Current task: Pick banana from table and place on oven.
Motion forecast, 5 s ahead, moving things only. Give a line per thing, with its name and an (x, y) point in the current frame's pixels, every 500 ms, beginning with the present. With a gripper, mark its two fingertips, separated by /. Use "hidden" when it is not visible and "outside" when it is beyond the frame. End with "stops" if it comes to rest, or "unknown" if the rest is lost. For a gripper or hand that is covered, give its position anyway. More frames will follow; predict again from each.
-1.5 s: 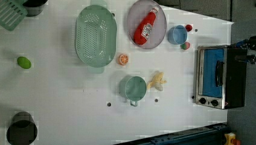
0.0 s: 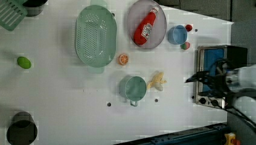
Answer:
peeled toy banana: (157, 82) (157, 82) (157, 82) (157, 82) (160, 76) (174, 71) (209, 67) (245, 70) (254, 72) (253, 72) (251, 77)
black robot gripper: (185, 82)/(198, 93) (176, 73)/(187, 85) (162, 78)/(172, 88) (149, 82)/(158, 91) (152, 77)/(160, 84) (167, 73)/(174, 79) (201, 70)/(210, 79) (239, 70)/(248, 79) outside outside outside

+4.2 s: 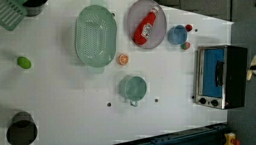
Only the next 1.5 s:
peeled toy banana: (253, 69) (252, 74) (250, 79) (244, 81)

